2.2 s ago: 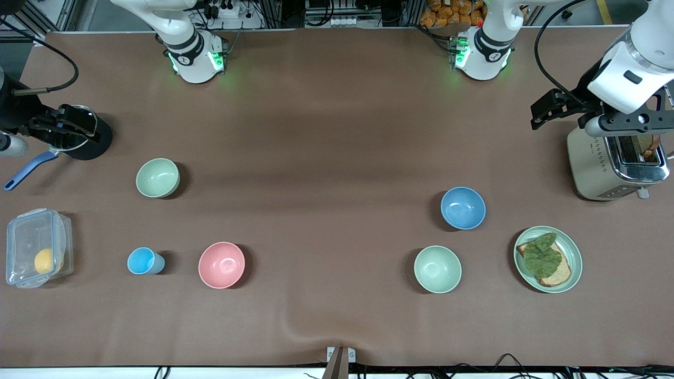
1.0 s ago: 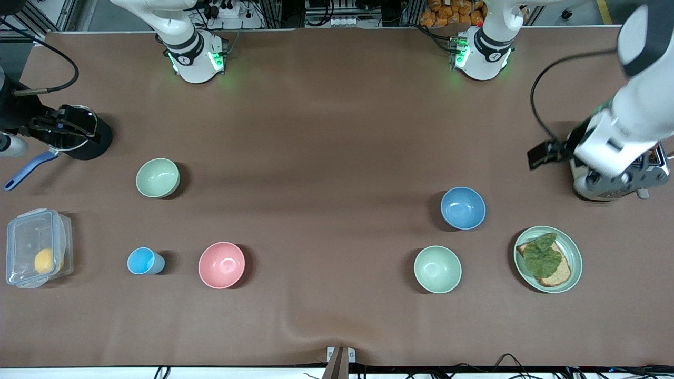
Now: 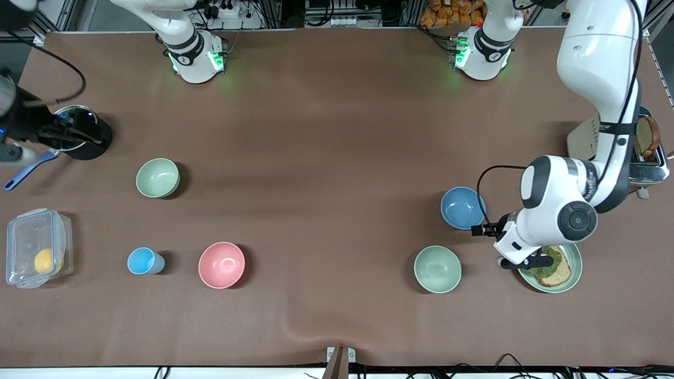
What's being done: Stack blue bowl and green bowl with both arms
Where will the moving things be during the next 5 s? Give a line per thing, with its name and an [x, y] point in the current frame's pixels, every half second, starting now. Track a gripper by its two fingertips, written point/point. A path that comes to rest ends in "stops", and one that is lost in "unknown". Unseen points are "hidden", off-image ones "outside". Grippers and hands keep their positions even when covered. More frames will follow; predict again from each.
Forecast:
green bowl: [158, 178] [158, 178] [158, 178] [158, 178] [158, 178] [158, 178] [161, 179] [173, 177] [217, 171] [276, 165] [312, 164]
robot's left gripper: [477, 232]/[507, 230] [472, 231]/[501, 229] [471, 215]/[499, 215] [467, 214]/[495, 215] [471, 214]/[488, 215] [479, 216]/[482, 216] stops
robot's right gripper: [62, 146]/[104, 145] [88, 168]/[125, 168] [103, 184]/[134, 182] [113, 185]/[142, 181] [124, 187]/[151, 181] [124, 188]/[146, 182] [140, 186]/[145, 185] [151, 182]/[152, 182] [188, 174]/[189, 174] [258, 162]/[259, 163] [304, 157]/[305, 157]

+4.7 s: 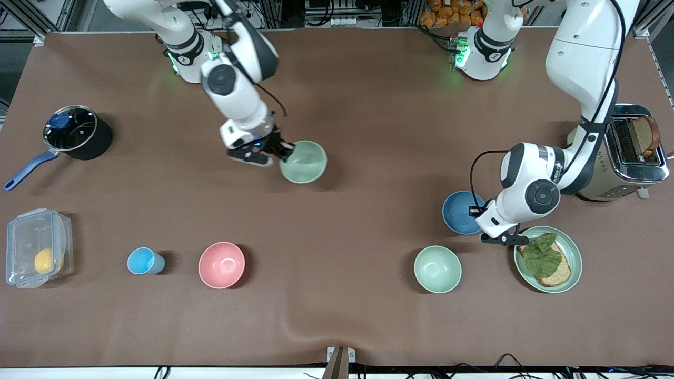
green bowl: [303, 162] [319, 165] [335, 167] [335, 167] [335, 167] [335, 167] [335, 167] [335, 167] hidden [335, 167] [335, 167]
blue bowl: [464, 213] [464, 216] [464, 220] [446, 218] [398, 204] [359, 185] [352, 178] [344, 173] [335, 169] stops
robot's left gripper: [479, 216]/[482, 216] [479, 216]/[482, 216] [482, 222]/[484, 222] [482, 223]/[485, 223] [419, 201]/[421, 200] [376, 181]/[378, 180] [369, 176]/[371, 175] [361, 170]/[363, 170] [351, 166]/[353, 165] [347, 162]/[349, 162] [347, 162]/[349, 161]
robot's right gripper: [285, 160]/[286, 160] [313, 159]/[314, 160] [316, 164]/[318, 165] [299, 165]/[317, 176] [297, 167]/[308, 190] [308, 167]/[314, 191] stops

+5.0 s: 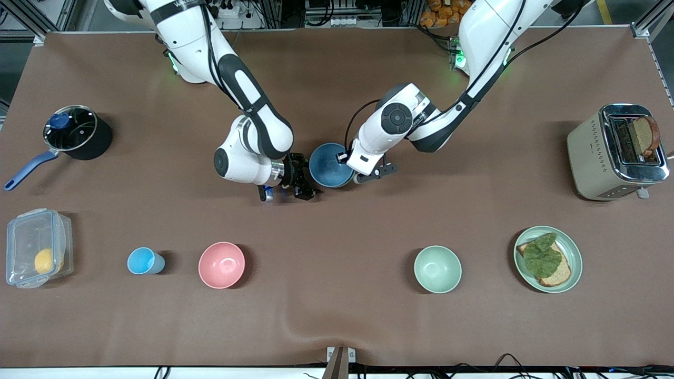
robot's left gripper: [347, 162]/[349, 161] [342, 165]/[355, 161] [337, 170]/[361, 162] [358, 186]/[386, 176] [432, 207]/[461, 191] [503, 180]/[535, 161] [520, 154]/[561, 143] [559, 100]/[606, 95] [555, 111]/[601, 107] [551, 115]/[595, 111] [548, 125]/[592, 121]
robot's right gripper: [312, 167]/[318, 190] [313, 166]/[319, 190] [308, 168]/[315, 191] [261, 161]/[274, 184] [204, 157]/[223, 176] [147, 160]/[169, 176] [92, 166]/[116, 180] [58, 156]/[91, 163] [38, 157]/[75, 154] [40, 141]/[83, 139] [41, 141]/[85, 138]

